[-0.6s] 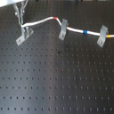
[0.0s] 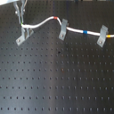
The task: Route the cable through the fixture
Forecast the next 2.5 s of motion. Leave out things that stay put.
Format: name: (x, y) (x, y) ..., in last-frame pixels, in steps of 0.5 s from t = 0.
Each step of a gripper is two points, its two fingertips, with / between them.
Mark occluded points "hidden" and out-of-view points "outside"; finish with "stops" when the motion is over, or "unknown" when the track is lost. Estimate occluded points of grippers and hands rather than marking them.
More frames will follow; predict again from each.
white cable with colored bands: (59, 21) (58, 19) (57, 19) (56, 19) (56, 19) (56, 21)
robot gripper: (20, 25)/(23, 24) (23, 26)/(26, 26) (21, 21)/(24, 21) (22, 23)/(24, 23) (23, 25)/(25, 25) (22, 24)/(25, 25)

